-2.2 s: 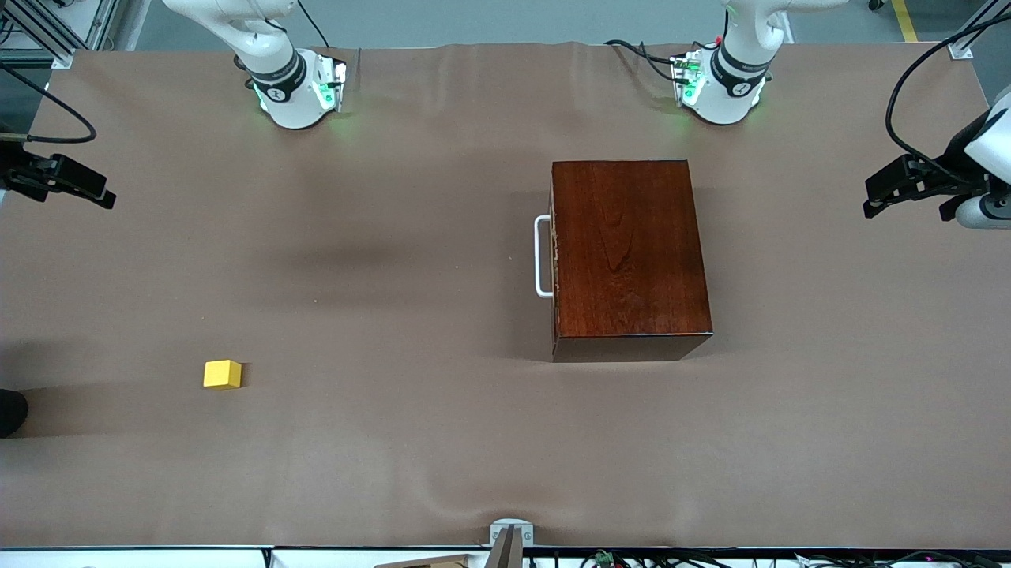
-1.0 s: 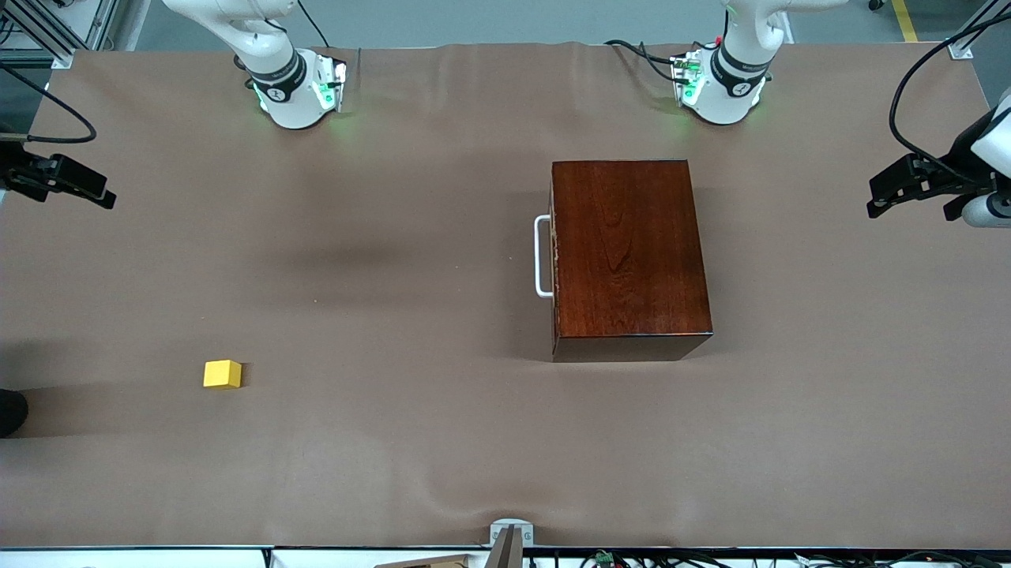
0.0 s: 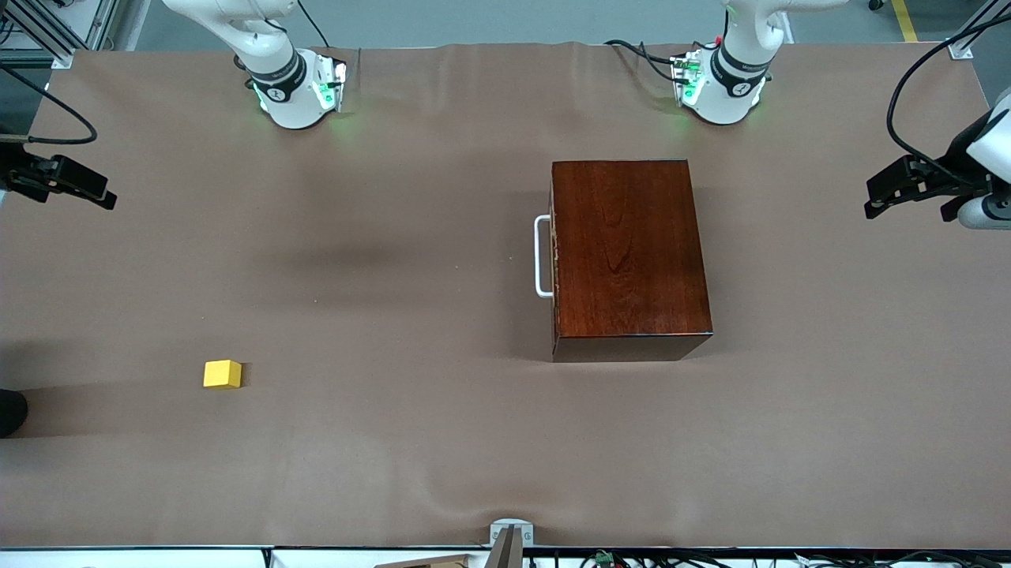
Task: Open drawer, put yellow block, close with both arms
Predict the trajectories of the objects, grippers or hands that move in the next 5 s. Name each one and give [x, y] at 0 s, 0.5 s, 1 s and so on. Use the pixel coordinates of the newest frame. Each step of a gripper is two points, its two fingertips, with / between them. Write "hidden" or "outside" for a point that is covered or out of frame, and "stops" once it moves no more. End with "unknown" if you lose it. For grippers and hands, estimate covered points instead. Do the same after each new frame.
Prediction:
robot's left gripper: [870, 213]/[941, 215] [815, 213]/[884, 214] [670, 232]/[729, 222] [545, 254]/[597, 237] [489, 253]/[537, 238] [479, 244]/[527, 238] [491, 240]/[536, 238] [501, 244]/[545, 242] [501, 248]/[545, 244] stops
robot's right gripper: [50, 197]/[112, 203] [53, 204]/[114, 211] [58, 220]/[118, 226] [81, 237]/[139, 243] [91, 296]/[144, 303] [132, 350]/[183, 344] [182, 369]/[228, 361] [187, 376]/[231, 368] [191, 378]/[235, 369] [196, 378]/[239, 369] [207, 378]/[232, 373]

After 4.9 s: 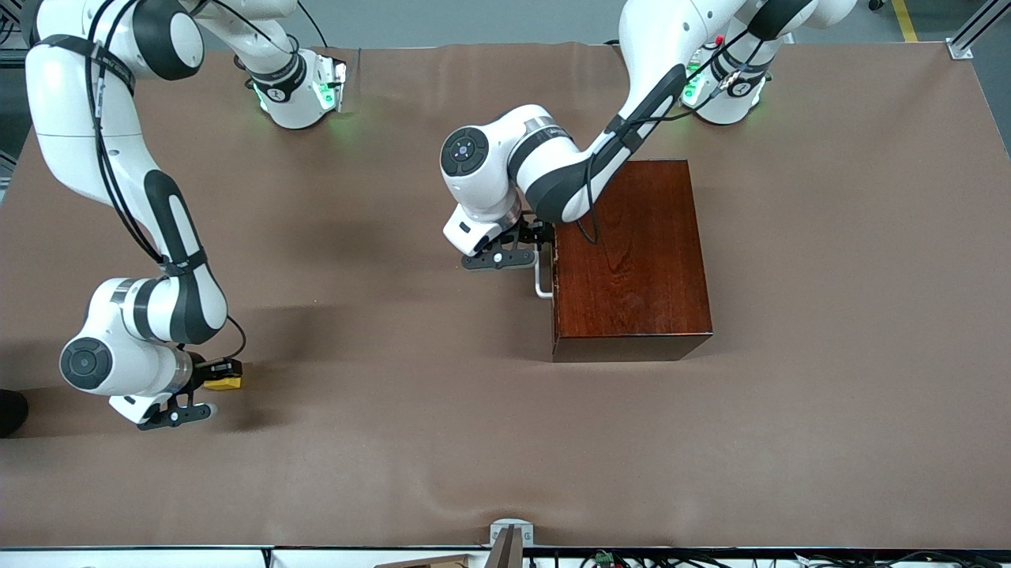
yellow block: [223, 374] [220, 379] [217, 381] [216, 382] [215, 382] [213, 382] [213, 382] [204, 389] [194, 395] [184, 400] [194, 397]
wooden drawer with white handle: [616, 259] [616, 259] [616, 259] [615, 259] [614, 259] [613, 259] [605, 259] [591, 259] [582, 259] [572, 260] [566, 260]
robot's left gripper: [495, 251]/[538, 247] [497, 251]/[539, 247] [504, 249]/[545, 244] [504, 249]/[545, 244] [502, 254]/[544, 249] [497, 263]/[538, 256] [487, 263]/[529, 256] [470, 263]/[513, 255] [458, 265]/[502, 259] [447, 267]/[492, 261] [437, 267]/[482, 262]
robot's right gripper: [204, 378]/[235, 372] [205, 381]/[230, 376] [202, 384]/[228, 379] [202, 384]/[227, 379] [200, 384]/[225, 379] [199, 384]/[224, 379] [198, 384]/[224, 379] [189, 391]/[216, 385] [173, 398]/[201, 387] [163, 406]/[190, 387] [167, 411]/[190, 385]

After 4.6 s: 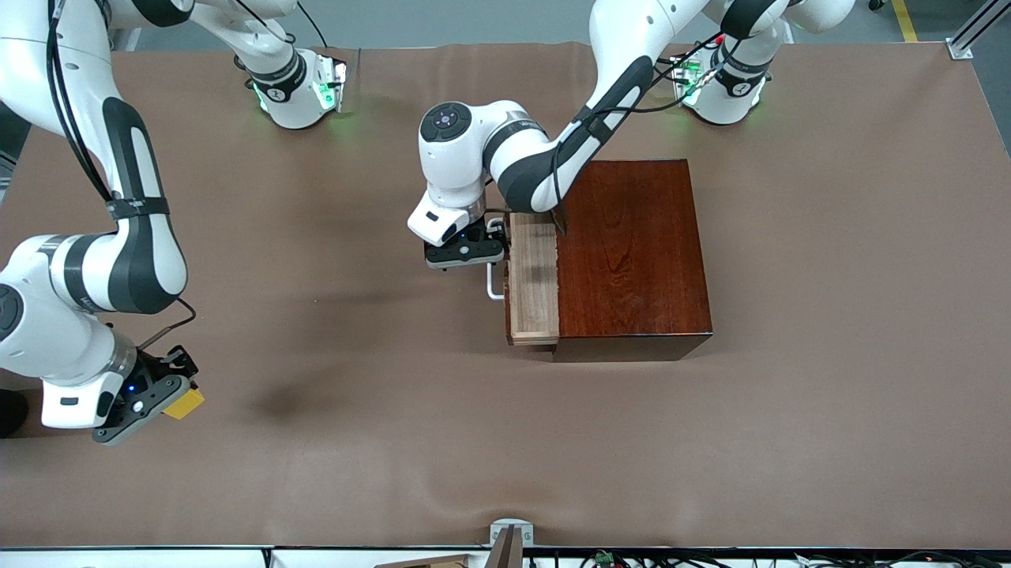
yellow block: [182, 401] [196, 396] [209, 392] [218, 385] [232, 373] [248, 357] [328, 329] [437, 296] [483, 286] [498, 286] [513, 286]
wooden drawer with white handle: [570, 260] [565, 260] [560, 260] [554, 260] [545, 260] stops
robot's left gripper: [446, 267]/[490, 262] [437, 268]/[482, 263] [436, 269]/[481, 264] [429, 267]/[474, 263] [406, 252]/[452, 252] [444, 269]/[495, 265] [600, 260]/[659, 257] [777, 225]/[839, 226] [841, 222]/[904, 222] [855, 218]/[920, 221] [853, 217]/[919, 221]
robot's right gripper: [163, 407]/[190, 386] [171, 412]/[192, 384] [192, 405]/[209, 375] [202, 402]/[214, 371] [215, 387]/[223, 355] [226, 372]/[232, 340] [310, 347]/[313, 316] [429, 303]/[430, 273] [492, 287]/[490, 259] [511, 290]/[509, 264] [516, 294]/[513, 269]

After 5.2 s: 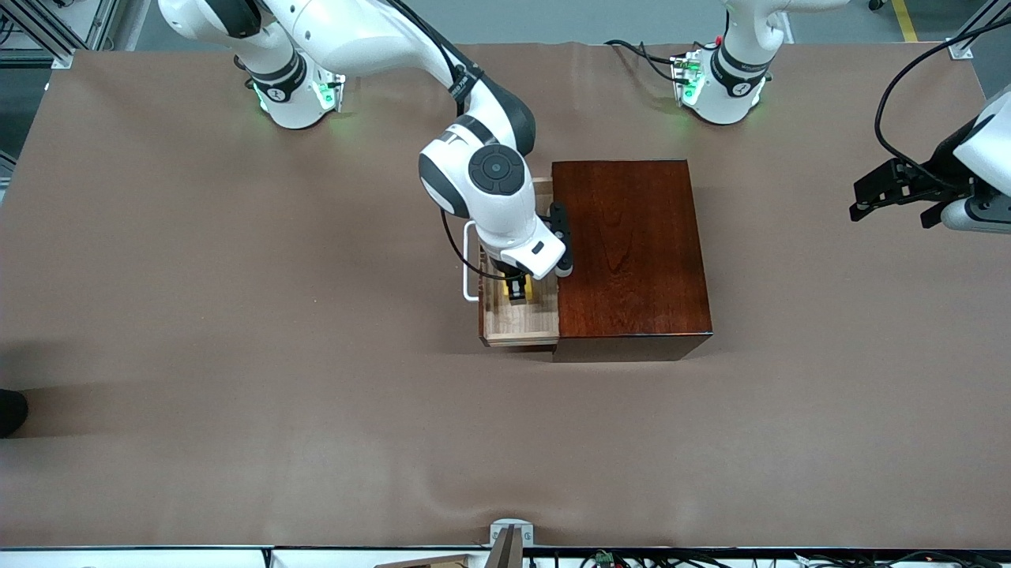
robot's left gripper: [855, 216]/[921, 222] [856, 216]/[922, 222] [856, 216]/[923, 222] [857, 216]/[924, 222] [820, 223]/[884, 228] [672, 233]/[734, 243] [554, 217]/[607, 244] [491, 215]/[520, 257] [450, 224]/[460, 266] [452, 234]/[455, 275] [459, 228]/[461, 268]
robot's right gripper: [519, 297]/[515, 267] [520, 302]/[516, 259] [484, 296]/[487, 249] [382, 321]/[410, 274] [246, 325]/[296, 287] [84, 284]/[148, 258] [63, 230]/[127, 218] [53, 217]/[118, 214] stops

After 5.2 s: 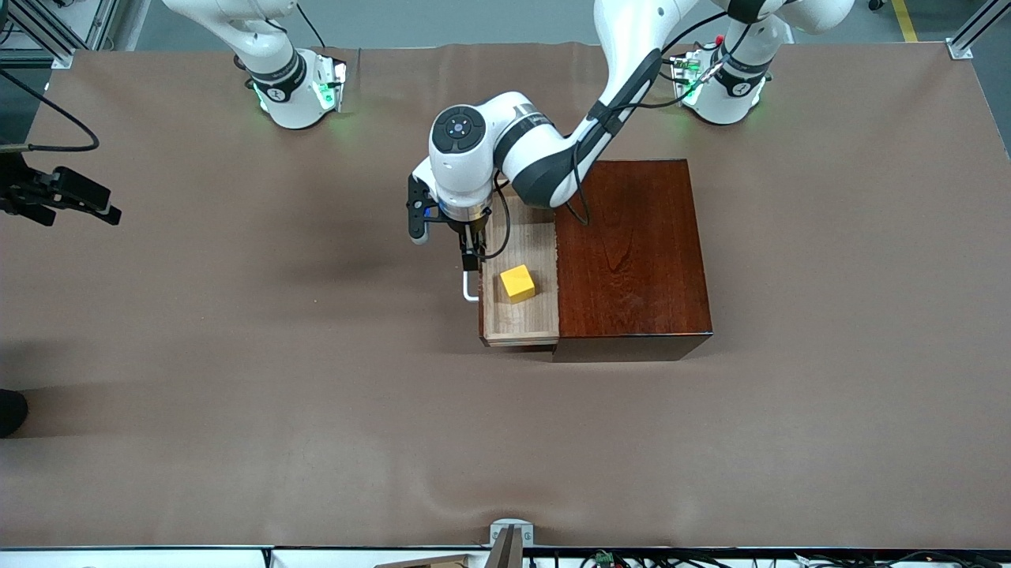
yellow block: [518, 284] [523, 282] [536, 282] [549, 281] hidden hidden hidden hidden hidden hidden hidden
wooden drawer with white handle: [545, 260] [551, 260] [565, 260] [578, 260] [590, 260] [599, 259] [608, 259] [615, 259] stops
robot's left gripper: [467, 224]/[470, 264] [479, 219]/[480, 260] [507, 223]/[505, 266] [515, 226]/[514, 269] [513, 232]/[514, 275] [513, 235]/[514, 278] [536, 232]/[536, 275] [548, 231]/[549, 274] [543, 235]/[548, 277] [525, 251]/[554, 289] [725, 213]/[788, 242]

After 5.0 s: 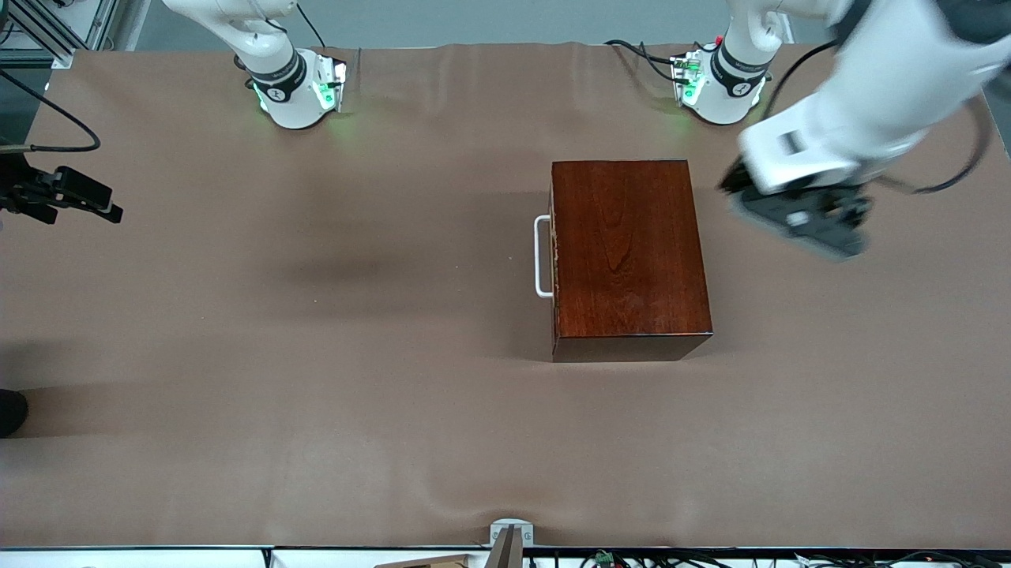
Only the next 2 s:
robot's left gripper: [733, 210]/[797, 239] [863, 186]/[932, 207] [858, 194]/[928, 201] [854, 204]/[918, 208] [863, 206]/[927, 210]

